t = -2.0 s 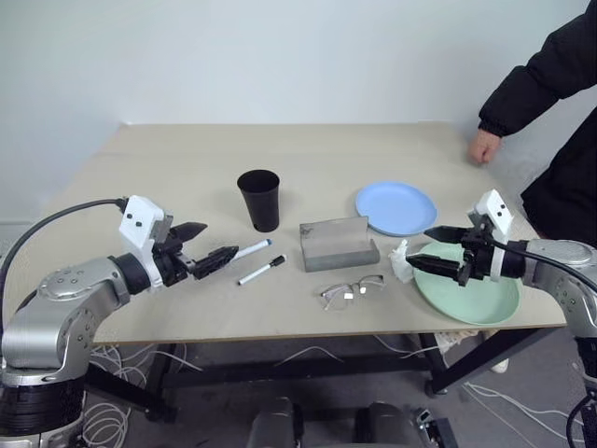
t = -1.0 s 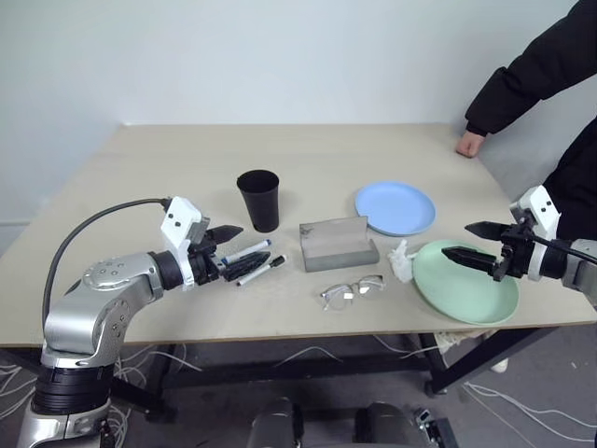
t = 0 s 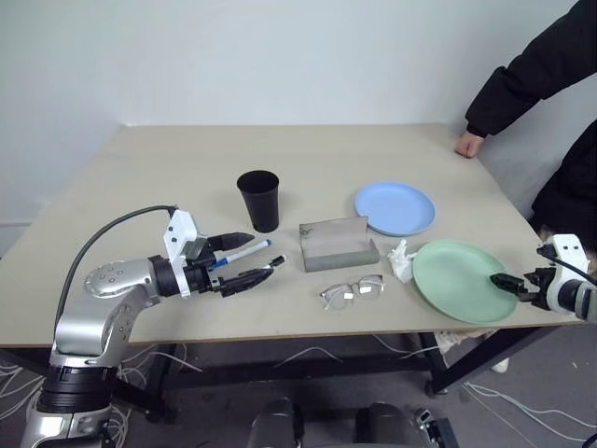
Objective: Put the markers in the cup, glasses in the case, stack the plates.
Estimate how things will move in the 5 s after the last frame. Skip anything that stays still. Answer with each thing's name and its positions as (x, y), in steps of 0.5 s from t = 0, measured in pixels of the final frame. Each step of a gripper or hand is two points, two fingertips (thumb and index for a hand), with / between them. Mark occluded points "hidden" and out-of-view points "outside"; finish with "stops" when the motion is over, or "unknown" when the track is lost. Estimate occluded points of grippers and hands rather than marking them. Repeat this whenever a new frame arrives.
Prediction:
green plate: (465, 282) (465, 282) (459, 248) (435, 221) (400, 202) (386, 195) (383, 202) stops
crumpled white tissue: (401, 262) (401, 262) (398, 260) (395, 259) (392, 258) (392, 258) (392, 258) (392, 258) (392, 257) (391, 254) (388, 251)
gray glasses case: (338, 245) (338, 245) (335, 244) (331, 244) (327, 244) stops
right gripper: (511, 285)/(490, 277) (504, 278)/(497, 273) (499, 251)/(495, 246) (474, 223)/(470, 218) (436, 199)/(433, 194) (419, 192)/(416, 187) (419, 197)/(407, 185) (411, 199)/(386, 204) (402, 234)/(383, 254) (394, 243)/(375, 266) (385, 251)/(380, 258)
human hand: (471, 154)/(465, 154) (470, 155)/(464, 155) (466, 154)/(459, 154) (462, 152)/(455, 152) (457, 150)/(451, 150) stops

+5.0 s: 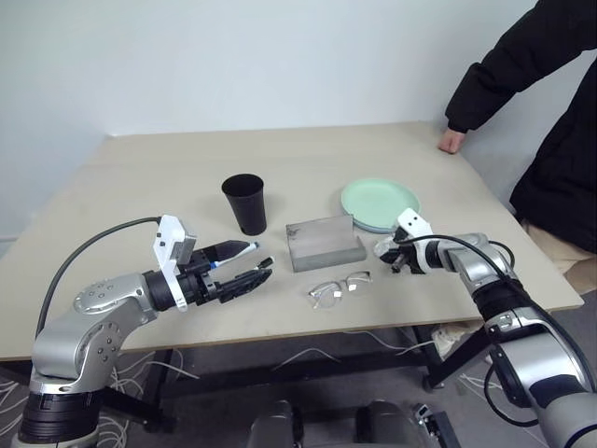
crumpled white tissue: (388, 251) (396, 178) (389, 201) (381, 213) (382, 212) (380, 212) (385, 213) (387, 213) (388, 213) (378, 209) (379, 210)
eyeglasses: (341, 289) (337, 289) (337, 289) (337, 289) (337, 289) (337, 289) (340, 288) (341, 288) (348, 281) (344, 273) (338, 276)
left gripper: (251, 244)/(272, 271) (251, 243)/(272, 270) (247, 244)/(269, 271) (250, 244)/(273, 271) (281, 239)/(301, 269) (326, 244)/(340, 279) (343, 259)/(354, 290) (341, 263)/(351, 294) (347, 275)/(351, 282) (342, 273)/(346, 279) (338, 268)/(342, 278)
right gripper: (385, 251)/(380, 258) (392, 179)/(386, 186) (393, 178)/(379, 192) (396, 182)/(376, 202) (410, 217)/(395, 242) (425, 214)/(415, 246) (433, 220)/(424, 257) (435, 219)/(423, 254) (436, 218)/(422, 253) (432, 216)/(418, 250) (429, 217)/(415, 252)

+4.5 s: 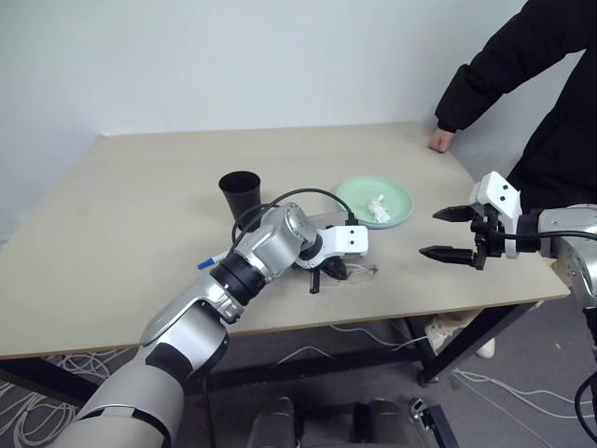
eyeglasses: (344, 273) (338, 276) (331, 279) (326, 282) (326, 282) (330, 282) (335, 283) stops
left gripper: (342, 273)/(346, 279) (338, 268)/(342, 278) (334, 264)/(338, 278) (330, 259)/(336, 277) (327, 266)/(331, 284) (330, 273)/(332, 286) (333, 276)/(336, 283) (334, 270)/(338, 283) (336, 254)/(342, 285) (328, 261)/(334, 286) (333, 273)/(336, 279)
right gripper: (432, 216)/(418, 250) (429, 217)/(415, 252) (426, 219)/(413, 253) (424, 220)/(410, 255) (424, 220)/(410, 254) (424, 220)/(410, 254) (423, 220)/(410, 254) (421, 221)/(408, 254) stops

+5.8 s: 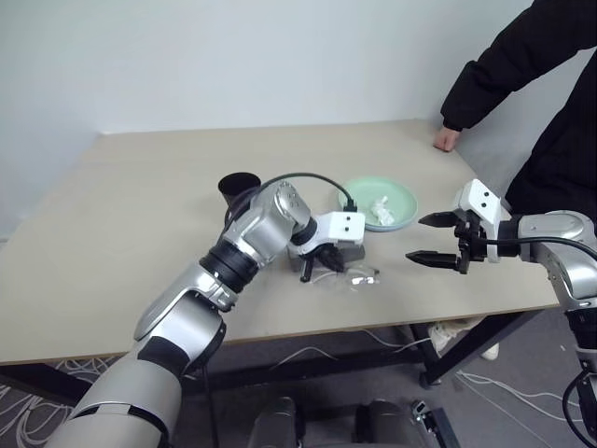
eyeglasses: (345, 278) (340, 214) (326, 241) (324, 248) (322, 251) (323, 251) hidden hidden hidden hidden hidden
gray glasses case: (322, 243) (322, 243) (322, 243) (323, 244) (320, 246) (321, 246) (322, 254) (324, 262) stops
left gripper: (340, 266)/(343, 272) (335, 214)/(338, 219) (326, 231)/(329, 236) (323, 235)/(329, 249) (323, 195)/(330, 212) (309, 197)/(316, 213) (304, 211)/(312, 227) (303, 224)/(311, 242) (284, 236)/(294, 259) (259, 250)/(273, 280) (253, 256)/(268, 284)
right gripper: (418, 221)/(405, 255) (417, 221)/(404, 255) (417, 220)/(404, 254) (415, 220)/(403, 254) (414, 221)/(402, 255) (414, 220)/(401, 255) (412, 219)/(399, 253) (410, 217)/(397, 252) (408, 218)/(396, 252) (405, 220)/(393, 255) (404, 220)/(392, 255)
human hand: (450, 147)/(443, 147) (448, 147)/(441, 147) (449, 147)/(442, 147) (449, 147)/(443, 147) (447, 147)/(440, 147) (449, 147)/(442, 147) (448, 147)/(441, 147) (446, 147)/(439, 147) (446, 148)/(440, 148) (449, 148)/(442, 148) (526, 168)/(521, 169)

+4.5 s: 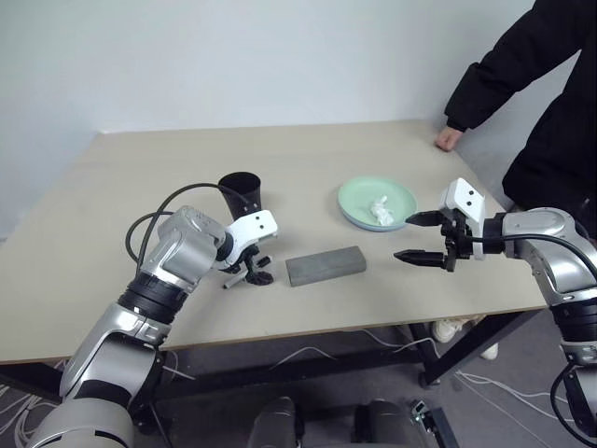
black-capped marker: (247, 273) (247, 273) (253, 274) (278, 218) (267, 166) (247, 159) (239, 182) (237, 194) (238, 199) stops
blue-capped marker: (225, 257) hidden hidden (223, 257) (222, 258) (220, 259) (220, 259) (219, 259) (218, 259) (218, 258) (235, 247)
left gripper: (258, 251)/(272, 281) (253, 257)/(267, 283) (257, 268)/(264, 273) (283, 208)/(289, 215) (270, 156)/(276, 160) (248, 147)/(255, 151) (244, 141)/(264, 152) (237, 171)/(259, 188) (226, 223)/(242, 244) (226, 245)/(235, 256) (244, 237)/(250, 244)
human hand: (450, 147)/(442, 147) (526, 168)/(521, 169) outside outside outside outside outside outside outside outside outside

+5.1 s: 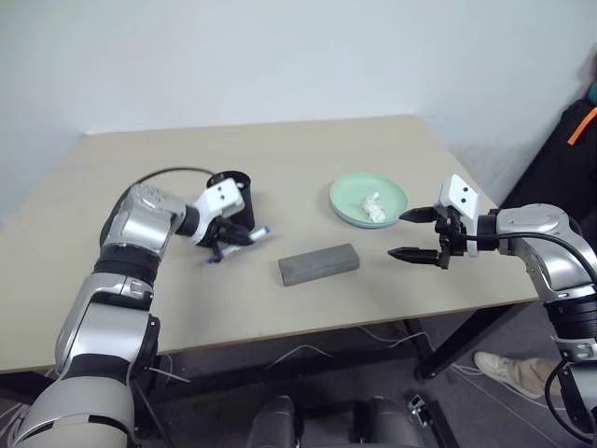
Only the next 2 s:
blue-capped marker: (238, 245) (271, 162) (221, 139) (226, 175) (231, 209)
left gripper: (247, 235)/(253, 242) (276, 147)/(282, 154) (219, 122)/(229, 125) (224, 158)/(233, 161) (207, 138)/(246, 151)

